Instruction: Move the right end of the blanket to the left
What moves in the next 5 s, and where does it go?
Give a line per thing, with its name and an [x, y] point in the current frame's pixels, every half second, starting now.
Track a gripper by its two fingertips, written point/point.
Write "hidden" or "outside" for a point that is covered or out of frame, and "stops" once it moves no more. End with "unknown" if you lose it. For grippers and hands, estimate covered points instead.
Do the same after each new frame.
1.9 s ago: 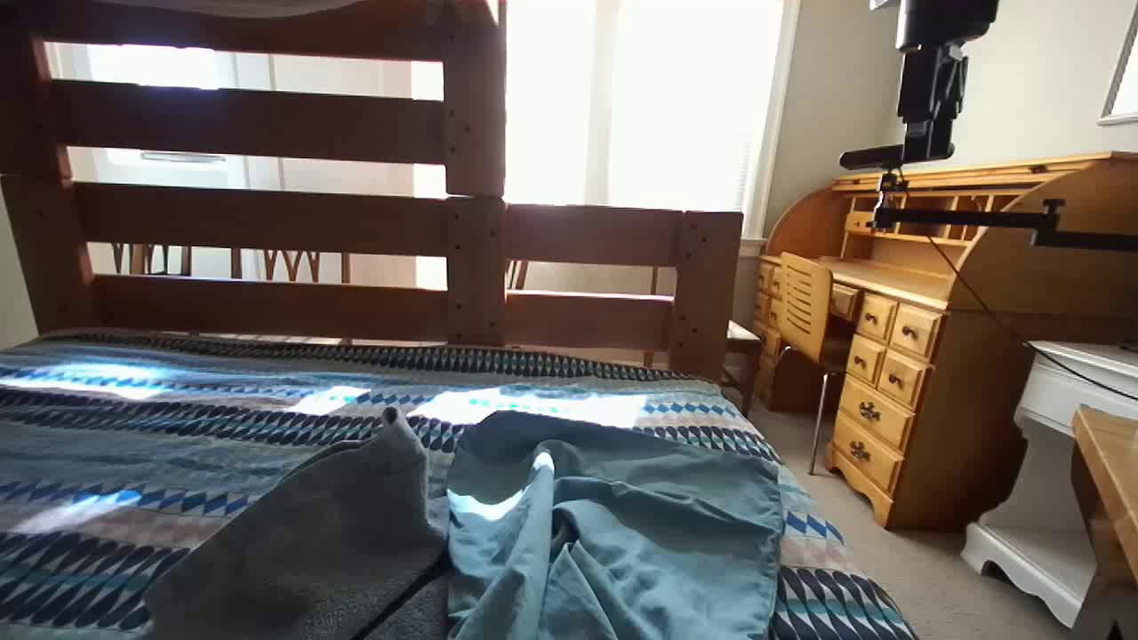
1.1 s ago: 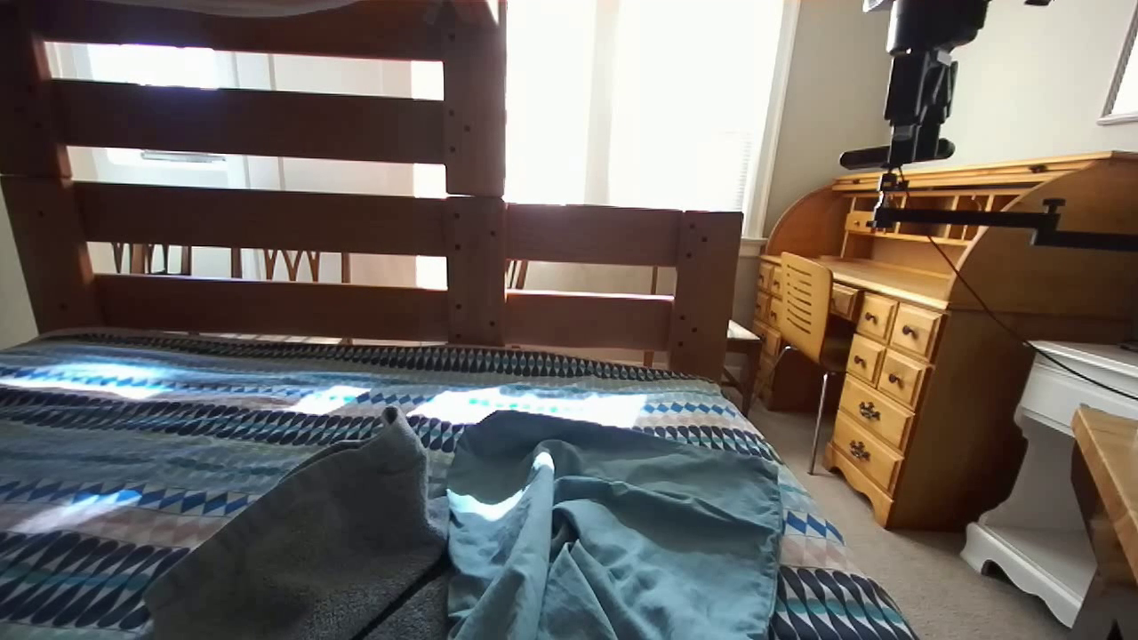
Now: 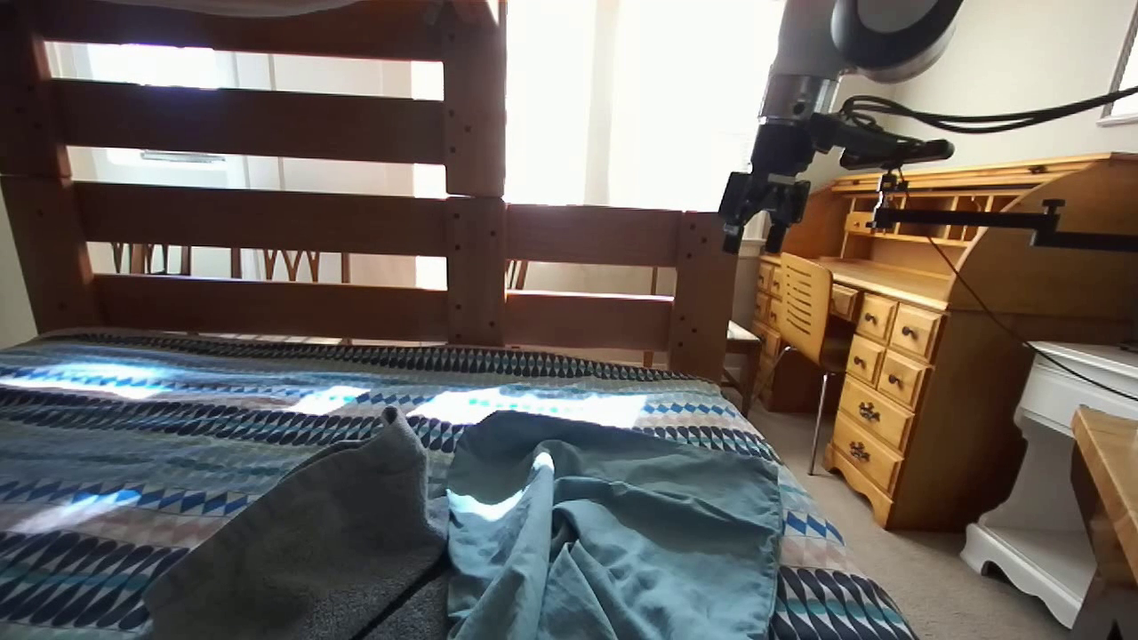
gripper: [770, 253]/[732, 254] [744, 282]/[705, 283] [730, 327]/[687, 332] [729, 350]/[685, 357] [720, 367]/[673, 369] [700, 398]/[653, 398] [687, 417]/[641, 413] [673, 425]/[638, 421] [654, 424]/[643, 423] [647, 422]/[647, 422] [639, 405]/[639, 405]

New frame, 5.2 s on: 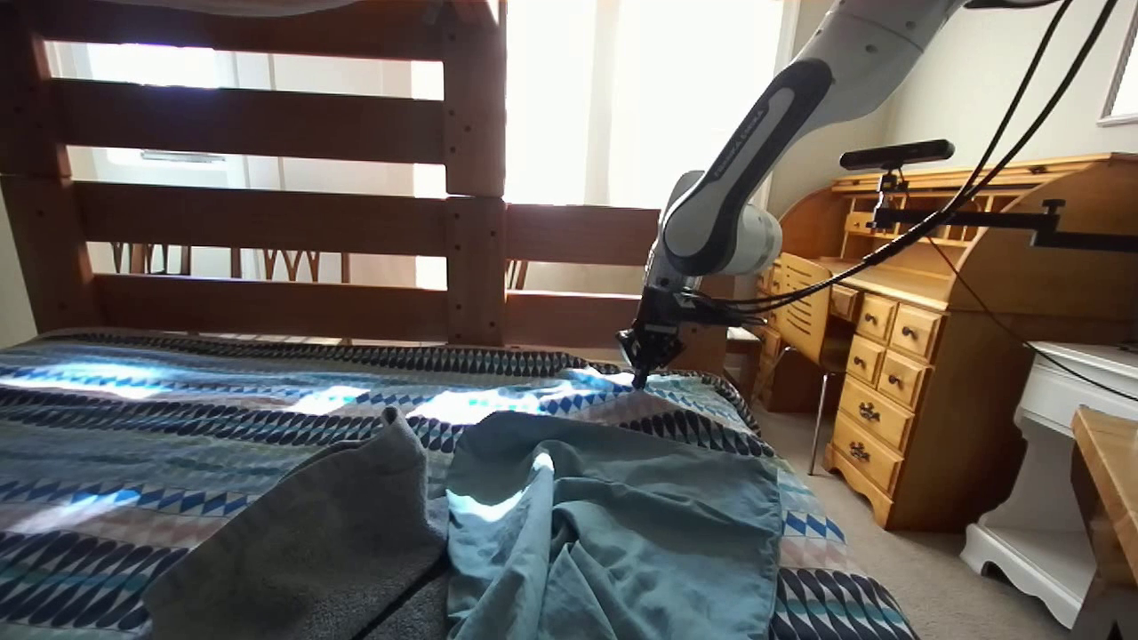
blue patterned blanket: [420, 487] [426, 484] [435, 475] [443, 466] [452, 457] [441, 491] stops
gripper: [639, 388]/[638, 388] [631, 354]/[631, 354] [613, 318]/[613, 318] [633, 262]/[633, 262] [703, 242]/[704, 241] [651, 250]/[657, 230] [635, 290]/[616, 282] [633, 292]/[604, 298] [666, 310]/[637, 326] stops

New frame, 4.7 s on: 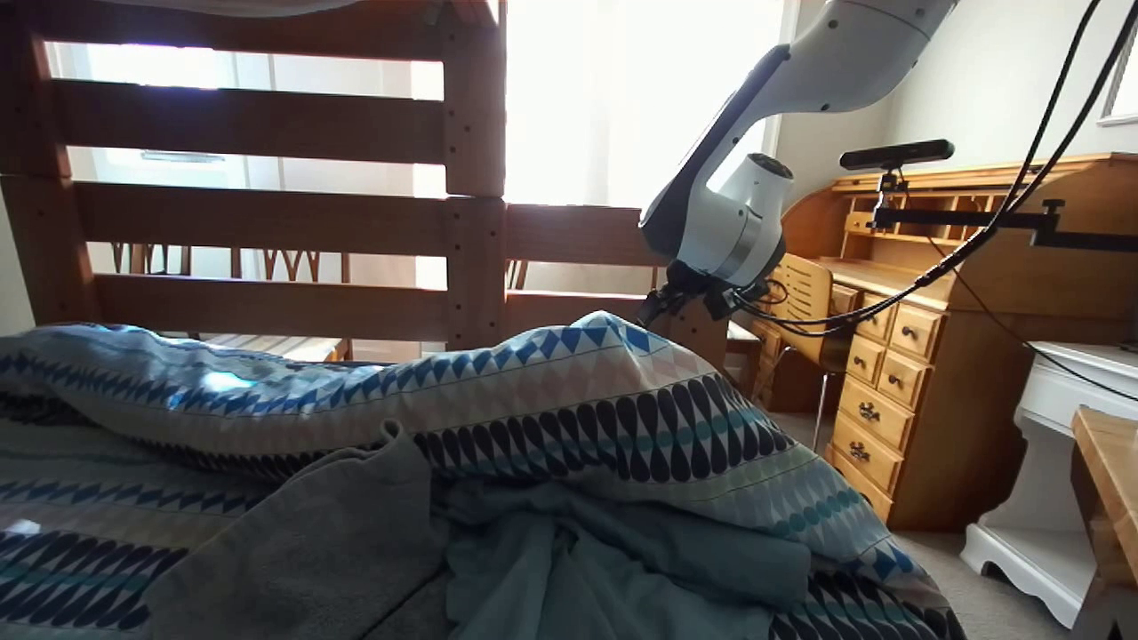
gripper: [671, 314]/[641, 329] [671, 314]/[641, 329] [662, 309]/[637, 323] [658, 336]/[641, 346] [647, 340]/[639, 351] [634, 351]/[630, 362] [620, 347]/[615, 353] [603, 340]/[603, 340] [609, 318]/[604, 322] [640, 330]/[632, 343] [654, 346]/[651, 360]

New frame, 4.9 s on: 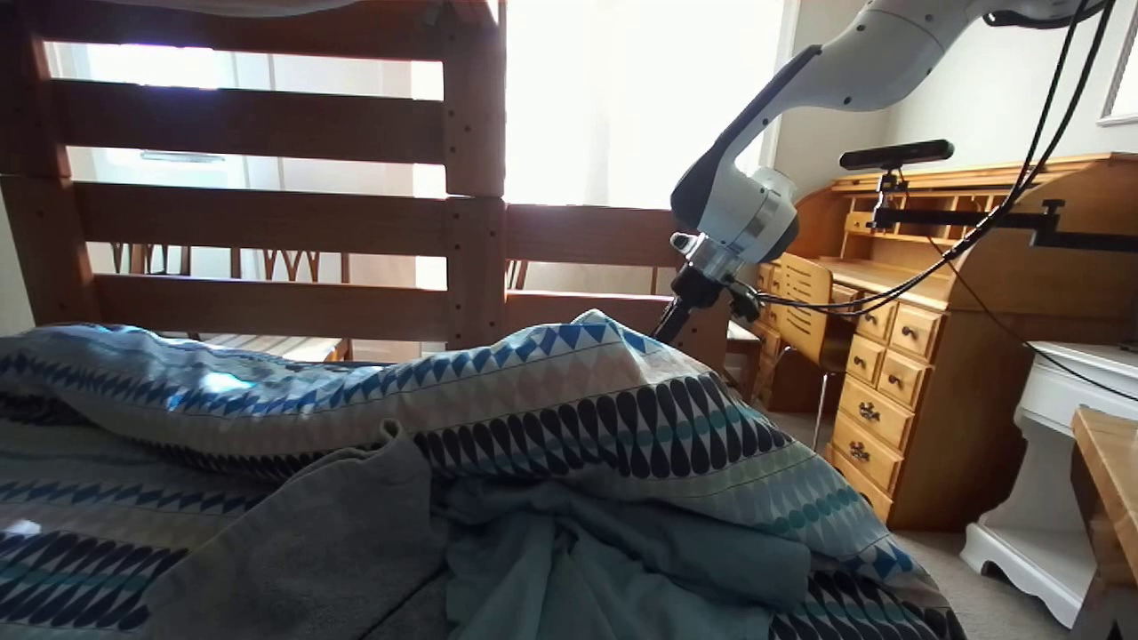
gripper: [654, 344]/[650, 358] [644, 352]/[645, 364] [629, 355]/[629, 365] [628, 370]/[628, 374] [623, 372]/[623, 373] [641, 371]/[640, 372] [670, 367]/[671, 369] [683, 375]/[684, 376] [702, 410]/[704, 411] [784, 480]/[790, 481] [904, 535]/[915, 535]

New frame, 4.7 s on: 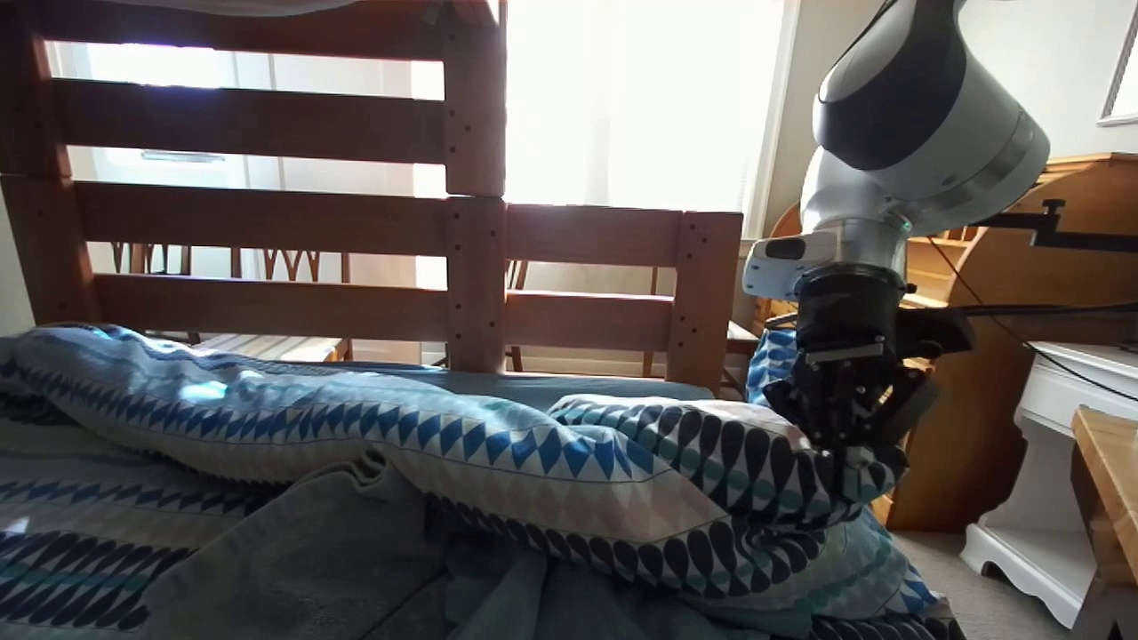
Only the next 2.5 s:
gripper: [835, 504]/[844, 505] [960, 560]/[972, 559] [955, 590]/[988, 586] [856, 564]/[974, 568] [755, 412]/[879, 416] [701, 295]/[768, 295]

